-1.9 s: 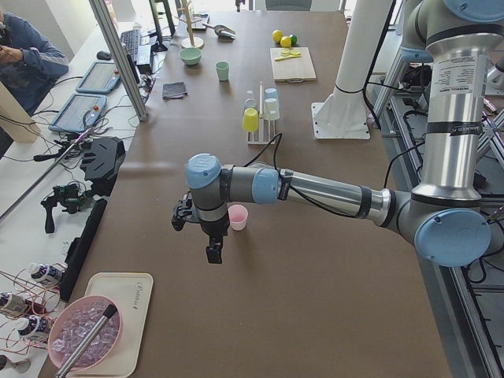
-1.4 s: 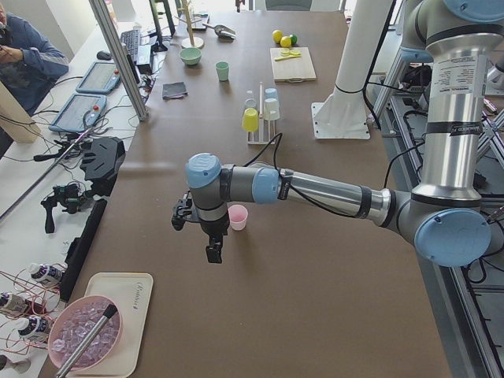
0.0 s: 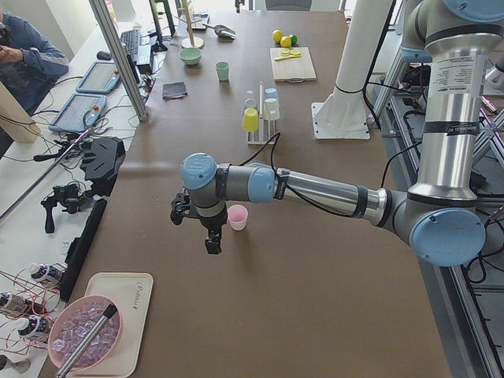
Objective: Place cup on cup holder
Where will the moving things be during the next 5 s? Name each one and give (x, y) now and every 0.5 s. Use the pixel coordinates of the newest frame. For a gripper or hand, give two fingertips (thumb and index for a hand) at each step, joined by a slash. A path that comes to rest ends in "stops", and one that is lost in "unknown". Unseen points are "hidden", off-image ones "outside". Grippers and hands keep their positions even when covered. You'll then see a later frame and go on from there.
hand on the right: (5, 47)/(1, 49) (5, 48)/(1, 50) (5, 49)/(1, 50) (6, 50)/(1, 51) (6, 49)/(1, 51) (6, 49)/(1, 51) (7, 51)/(1, 54) (9, 54)/(1, 59) (10, 56)/(2, 60) (10, 56)/(1, 61) (7, 59)/(1, 63)
robot's left gripper: (218, 251)/(223, 225) (218, 249)/(224, 224) (207, 240)/(215, 217) (203, 222)/(210, 201) (209, 206)/(215, 187) (230, 196)/(234, 180) (243, 179)/(244, 163) (248, 176)/(249, 160) (246, 186)/(255, 170) (233, 194)/(247, 179) (222, 201)/(238, 187)
robot's right gripper: (236, 16)/(241, 10) (236, 17)/(241, 10) (236, 17)/(241, 10) (236, 19)/(240, 12) (232, 23)/(235, 17) (228, 36)/(228, 30) (216, 43)/(216, 36) (199, 50)/(199, 42) (191, 58)/(191, 50) (203, 68)/(203, 60) (212, 70)/(212, 62)

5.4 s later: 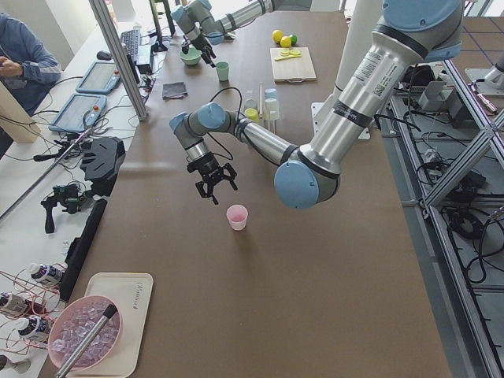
hand on the right: (5, 61)/(0, 65) (4, 58)/(0, 62) (3, 54)/(0, 59) (2, 51)/(0, 55) stops
robot's left gripper: (218, 205)/(236, 191) (212, 211)/(230, 199) (210, 211)/(228, 199) (216, 211)/(232, 199) (223, 214)/(239, 202) (227, 218)/(244, 207) (227, 220)/(245, 210) (228, 222)/(247, 212) (231, 223)/(248, 213) (234, 224)/(249, 216) (230, 215)/(244, 208)
robot's right gripper: (213, 70)/(214, 61) (213, 70)/(215, 62) (211, 72)/(212, 64) (215, 79)/(215, 71) (216, 79)/(216, 71) (216, 79)/(217, 71) (216, 79)/(217, 71) (217, 78)/(218, 71) (218, 79)/(219, 72) (220, 81)/(221, 74) (221, 82)/(223, 74)

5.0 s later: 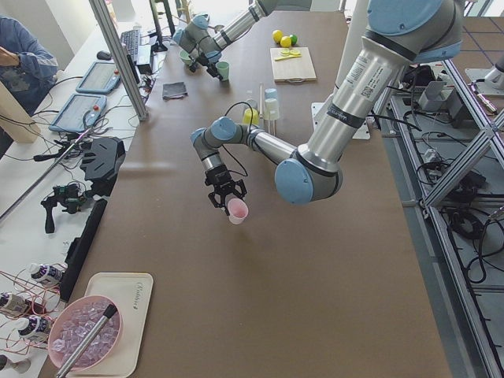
pink cup: (237, 211) (235, 189) (234, 166) (229, 141) (224, 116) (219, 91) (234, 91) (250, 91) (273, 91) stops
green cup: (223, 71) (222, 70) (221, 69) (213, 68) (206, 66) (198, 65) (200, 68) (202, 71) (202, 69) (211, 69) (220, 70)
hand on the left: outside outside outside outside outside (8, 67)/(17, 72) (9, 67)/(17, 71) (9, 66)/(18, 69) (5, 52)/(12, 54) (6, 29)/(9, 27) (8, 8)/(6, 1)
hand on the right: (2, 50)/(0, 54) (2, 49)/(0, 53) (2, 49)/(0, 53) (3, 54)/(0, 58) (4, 60)/(0, 63) (6, 65)/(0, 68) (8, 65)/(0, 69) (9, 64)/(1, 68) (8, 49)/(0, 52) (10, 33)/(5, 29) (12, 19)/(9, 9)
robot's left gripper: (230, 216)/(245, 209) (228, 192)/(243, 187) (227, 170)/(240, 166) (224, 145)/(236, 141) (217, 115)/(229, 109) (217, 100)/(228, 94) (233, 98)/(241, 91) (253, 100)/(261, 92) (271, 99)/(277, 91) stops
robot's right gripper: (221, 82)/(223, 74) (222, 81)/(223, 74) (221, 80)/(222, 74) (212, 73)/(213, 67) (197, 67)/(199, 62) (196, 74)/(197, 69) (197, 83)/(195, 77) (200, 76)/(196, 71) (199, 75)/(194, 71) (203, 73)/(195, 70) (219, 71)/(211, 71)

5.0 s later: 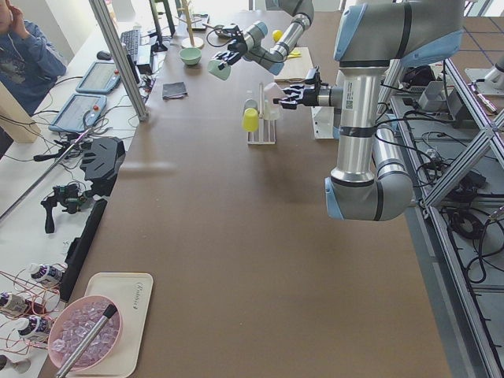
pink cup: (275, 94) (275, 98) (275, 100) (273, 99) (270, 100) (268, 101) (267, 102) (267, 103) (271, 115) (274, 122) (273, 121)
green cup: (219, 69) (231, 75) (239, 79) (241, 81) (241, 82) (242, 84) (242, 85) (244, 86) (247, 89) (250, 93) (250, 97)
hand on the left: (8, 8)/(6, 1) (6, 9)/(3, 2) (5, 10)/(2, 3) (5, 10)/(2, 4) (5, 10)/(2, 4) (5, 10)/(2, 4) (5, 10)/(2, 4) (5, 10)/(2, 4) (5, 10)/(2, 4) (5, 22)/(4, 17) (4, 49)/(10, 48)
hand on the right: (12, 18)/(9, 7) (12, 37)/(7, 35) (12, 49)/(5, 53) stops
robot's left gripper: (273, 102)/(278, 94) (274, 106)/(278, 98) (274, 107)/(278, 99) (272, 107)/(276, 99) (268, 107)/(272, 99) (266, 108)/(270, 100) (265, 110)/(269, 102) (266, 110)/(270, 102) (267, 112)/(272, 101) (266, 105)/(271, 93) (242, 100)/(251, 89)
robot's right gripper: (218, 71)/(210, 70) (236, 79)/(227, 79) (237, 80)/(228, 80) (240, 81)/(230, 81) (243, 87)/(233, 87) (241, 85)/(231, 85) (241, 86)/(232, 86) (244, 87)/(234, 87) (247, 87)/(237, 87) (251, 85)/(237, 85) (239, 77)/(226, 76)

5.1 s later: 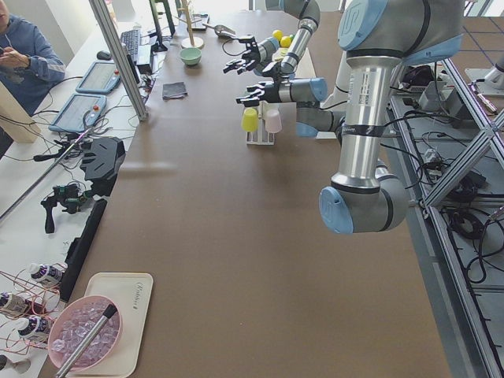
hand on the left: (4, 54)/(11, 55) (4, 35)/(7, 33) (4, 17)/(3, 10) (4, 13)/(3, 6) (5, 13)/(3, 6) (5, 23)/(5, 18) (5, 38)/(9, 38) (5, 53)/(13, 57) stops
hand on the right: (9, 49)/(2, 52) (9, 36)/(5, 33) (9, 22)/(7, 13) (10, 20)/(9, 10) (11, 20)/(10, 11) (11, 27)/(9, 20) (9, 38)/(5, 35) (7, 48)/(1, 49) stops
robot's left gripper: (234, 103)/(244, 93) (203, 157)/(214, 144) (192, 219)/(194, 198) (200, 275)/(201, 247) (214, 320)/(219, 285) (217, 319)/(221, 284) (202, 315)/(205, 280) (207, 314)/(211, 280) (210, 303)/(214, 271) (216, 296)/(221, 265) (218, 296)/(223, 265)
robot's right gripper: (233, 74)/(221, 73) (209, 65)/(200, 60) (205, 59)/(200, 52) (207, 51)/(205, 43) (220, 47)/(220, 39) (230, 49)/(231, 41) (234, 39)/(234, 31) (240, 21)/(239, 12) (247, 11)/(246, 3) (251, 7)/(251, 1) (251, 7)/(251, 1)

